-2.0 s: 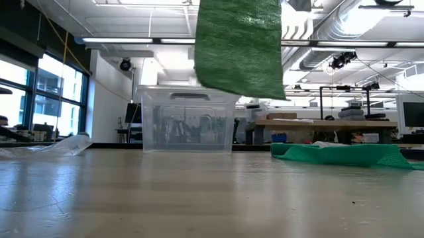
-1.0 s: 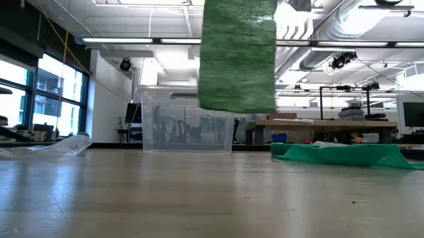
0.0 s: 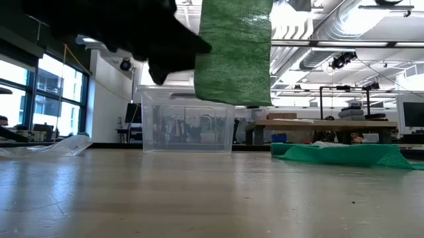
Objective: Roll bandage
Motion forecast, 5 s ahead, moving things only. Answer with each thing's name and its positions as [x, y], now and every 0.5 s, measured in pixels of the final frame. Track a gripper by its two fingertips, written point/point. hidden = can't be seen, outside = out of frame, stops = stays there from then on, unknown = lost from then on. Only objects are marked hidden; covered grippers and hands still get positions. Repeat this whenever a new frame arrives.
green bandage roll: [233, 52] [223, 28] [213, 4] hidden hidden hidden hidden hidden [238, 13] hidden hidden
robot's left gripper: [211, 67]/[211, 53] [231, 30]/[231, 29] outside outside outside outside outside [207, 20]/[213, 8] outside outside outside

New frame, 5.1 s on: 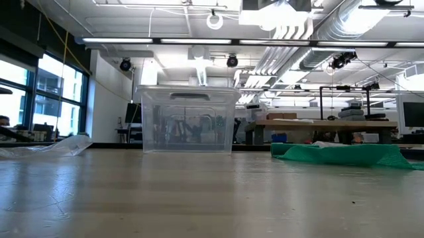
green bandage roll: hidden hidden hidden hidden hidden hidden [258, 2] hidden [286, 2] hidden hidden

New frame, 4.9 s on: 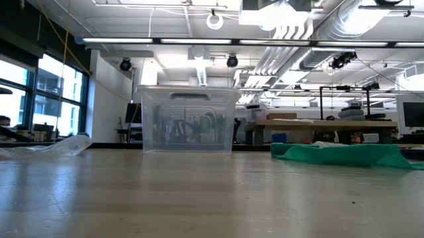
green bandage roll: hidden [279, 6] hidden hidden hidden hidden [281, 3] [276, 6] [261, 9] hidden [227, 7]

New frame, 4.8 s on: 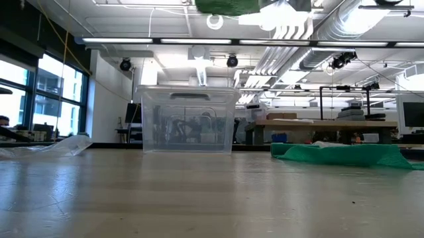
green bandage roll: [227, 7] hidden hidden [227, 22] [229, 36] [225, 63] [218, 93] [210, 122] [208, 129] [213, 115] [223, 94]
robot's left gripper: outside outside outside outside outside outside outside [171, 18]/[171, 18] [166, 50]/[166, 50] [175, 43]/[175, 39] [176, 44]/[176, 38]
robot's right gripper: outside outside/[274, 1] outside [231, 3]/[231, 3] [227, 90]/[227, 90] [227, 83]/[227, 83] [223, 90]/[223, 90] [226, 84]/[226, 84] [225, 65]/[225, 65] [224, 23]/[224, 23] outside

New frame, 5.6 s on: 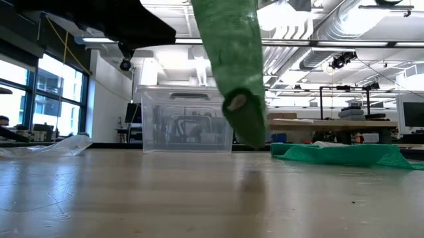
green bandage roll: [235, 69] [226, 80] [216, 90] [190, 101] [188, 153] [188, 153] [188, 153] [164, 154] [128, 156] [130, 156] [121, 156]
robot's left gripper: [177, 39]/[177, 34] [181, 12]/[182, 7] outside outside outside outside [125, 95]/[125, 95] [43, 177]/[43, 177] outside [26, 143]/[26, 143] [124, 158]/[124, 158]
robot's right gripper: outside outside [213, 8]/[213, 5] [116, 27]/[121, 23] [56, 14]/[67, 13] [171, 33]/[170, 33] [281, 57]/[281, 64] [293, 75]/[291, 83] [249, 95]/[246, 99] [201, 86]/[199, 93] [183, 127]/[183, 131]

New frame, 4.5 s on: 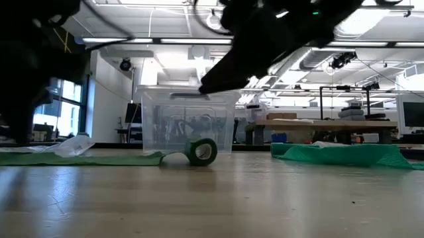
green bandage roll: [130, 156] [121, 156] [127, 156] [121, 156] [122, 156] [124, 156] [127, 156] [127, 157] [128, 157] [136, 156] [140, 156]
robot's left gripper: [26, 143]/[26, 143] [124, 158]/[124, 158] [120, 163]/[120, 163] [120, 163]/[120, 163] [107, 166]/[107, 166] [99, 166]/[99, 166] [97, 166]/[97, 166] [147, 131]/[147, 131] [172, 168]/[172, 168] [163, 164]/[163, 164] [154, 168]/[154, 168]
robot's right gripper: [201, 86]/[199, 93] [183, 127]/[183, 131] [235, 142]/[232, 142] [167, 100]/[167, 104] [182, 148]/[182, 148] [212, 165]/[212, 165] [221, 169]/[221, 169] [218, 156]/[218, 156] [223, 155]/[223, 155] [239, 158]/[239, 158] [177, 127]/[177, 128]

